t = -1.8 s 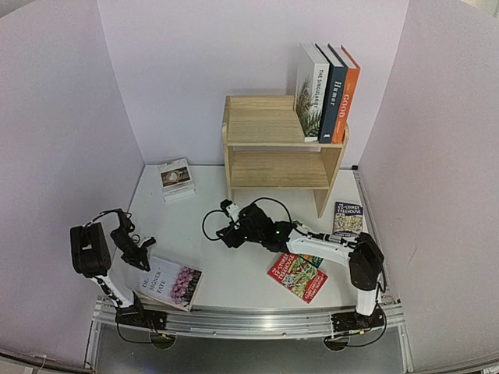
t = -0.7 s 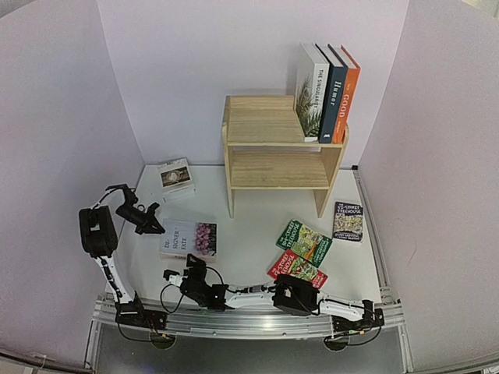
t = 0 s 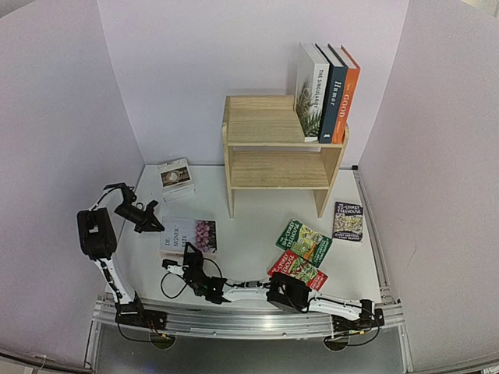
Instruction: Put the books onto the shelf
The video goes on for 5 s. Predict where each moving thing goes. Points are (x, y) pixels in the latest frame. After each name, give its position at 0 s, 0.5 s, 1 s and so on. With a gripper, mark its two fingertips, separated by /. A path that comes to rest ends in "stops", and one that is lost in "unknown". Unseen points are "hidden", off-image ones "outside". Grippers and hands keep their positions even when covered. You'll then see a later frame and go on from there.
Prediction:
pink book with flower cover: (189, 238) (192, 237) (186, 217) (198, 170) (261, 119) (297, 94) (293, 98) stops
left gripper: (163, 231)/(165, 228) (157, 228)/(168, 217) (144, 191)/(147, 188) (141, 192)/(143, 189) (143, 196)/(146, 194) (145, 200)/(147, 198) (146, 202)/(148, 199) stops
right gripper: (188, 255)/(187, 242) (190, 252)/(190, 242) (187, 230)/(198, 223) (203, 180)/(217, 175) (257, 132)/(273, 130) (289, 107)/(306, 106) (285, 108)/(302, 108) (286, 107)/(306, 107) (279, 112)/(306, 111) (280, 117)/(307, 117) (289, 111)/(309, 113)

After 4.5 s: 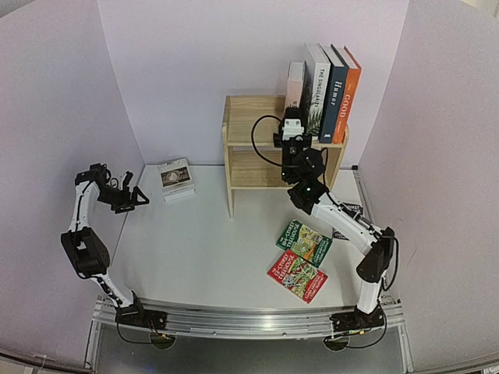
white Afternoon Tea book: (176, 180) (176, 180) (176, 180) (176, 180) (176, 180) (176, 180) (176, 180) (177, 194) (179, 221) (182, 249) (185, 254)
left gripper: (147, 203)/(150, 201) (148, 203)/(150, 201) (148, 204)/(150, 202) (148, 204)/(150, 202) (153, 210)/(155, 207) (165, 213)/(167, 212) (171, 207)/(174, 206) (172, 216)/(175, 215) (172, 241)/(176, 240) (173, 266)/(176, 265) (178, 271)/(181, 269)
right gripper: (280, 117)/(306, 117) (289, 112)/(309, 113) (294, 110)/(316, 111) (295, 111)/(322, 112) (296, 119)/(327, 121) (297, 153)/(325, 151) (290, 181)/(314, 177) (271, 197)/(290, 194) (244, 217)/(255, 213) (218, 236)/(220, 233) (203, 245)/(205, 242)

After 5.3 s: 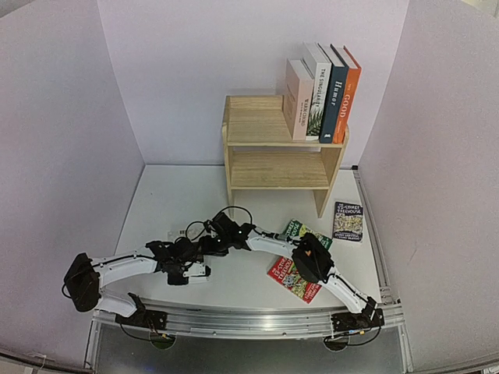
white Afternoon Tea book: (188, 256) (192, 260) (197, 262) (202, 261) (201, 260) (203, 254) (183, 236) (166, 227) (161, 234) (160, 236) (164, 233)
left gripper: (181, 273)/(184, 271) (175, 263)/(178, 261) (171, 254)/(174, 251) (180, 253)/(183, 250) (189, 253)/(192, 251) (193, 245)/(195, 242) (168, 231)/(174, 224) (147, 226)/(156, 216) (142, 234)/(152, 221) (141, 236)/(152, 223) (141, 227)/(153, 215)
right gripper: (195, 250)/(196, 247) (202, 252)/(204, 249) (210, 253)/(211, 250) (214, 251)/(215, 248) (214, 248)/(215, 245) (214, 244)/(215, 241) (189, 250)/(198, 235) (168, 255)/(182, 231) (161, 254)/(173, 233) (159, 251)/(169, 233) (163, 243)/(170, 231)

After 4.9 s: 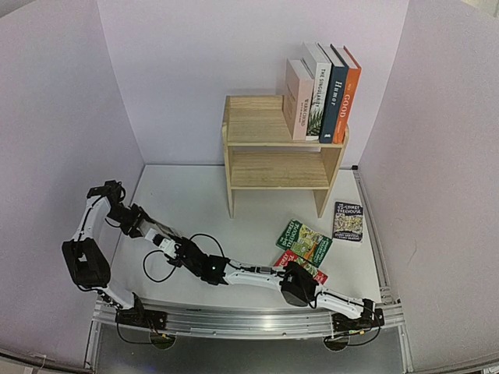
white Afternoon Tea book: (161, 235) (179, 217) (221, 163) (265, 105) (276, 92) (276, 95) (279, 98) (282, 99) stops
left gripper: (142, 237)/(155, 223) (134, 164)/(136, 161) (133, 170)/(135, 166) (132, 175)/(134, 172) (133, 178)/(135, 175) (135, 180)/(137, 177) (140, 180)/(142, 177) stops
right gripper: (161, 245)/(168, 234) (175, 224)/(187, 216) (215, 173)/(230, 167) (258, 117)/(275, 114) (269, 103)/(287, 102) (268, 106)/(286, 105) (269, 108)/(290, 108) (273, 109)/(294, 109) (277, 109)/(298, 109) (278, 109)/(300, 110) (272, 113)/(294, 111)

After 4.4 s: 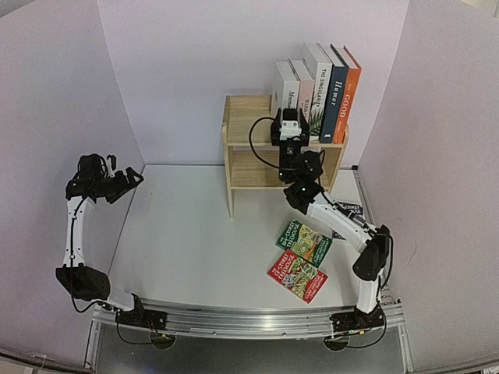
red Treehouse paperback: (297, 276) (297, 276) (297, 276) (297, 276) (297, 276) (297, 276) (297, 276) (297, 276) (297, 276) (297, 276) (285, 277)
left gripper: (142, 182)/(144, 178) (142, 182)/(145, 179) (143, 182)/(145, 179) (143, 182)/(146, 179) (143, 182)/(146, 179) (144, 182)/(146, 179) (144, 184)/(146, 180) (147, 190)/(149, 188) (172, 210)/(174, 208) (175, 214)/(177, 211) (179, 219)/(181, 217)
right gripper: (279, 108)/(301, 109) (273, 112)/(296, 111) (268, 116)/(291, 113) (264, 118)/(288, 113) (266, 115)/(290, 110) (266, 115)/(290, 111) (264, 124)/(291, 120) (286, 171)/(310, 167) (298, 253)/(316, 248) (312, 283)/(321, 278) (296, 278)/(297, 275)

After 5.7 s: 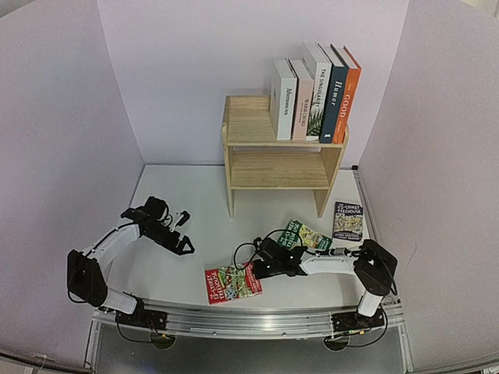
red Treehouse paperback: (233, 282) (226, 275) (225, 270) (225, 261) (225, 247) (225, 236) (234, 230) (270, 200) (283, 174) stops
left gripper: (193, 253)/(195, 250) (210, 267)/(213, 265) (218, 269)/(220, 266) (220, 260)/(222, 258) (219, 247)/(221, 244) (218, 237)/(220, 234) (212, 234)/(215, 231) (194, 216)/(196, 214) (192, 220)/(194, 217) stops
right gripper: (252, 272)/(253, 269) (243, 263)/(244, 260) (242, 256)/(243, 253) (239, 255)/(240, 250) (232, 257)/(231, 247) (226, 256)/(224, 245) (231, 244)/(229, 237) (263, 208)/(263, 201) (275, 179)/(275, 172) (274, 176)/(274, 169) (277, 173)/(277, 165)

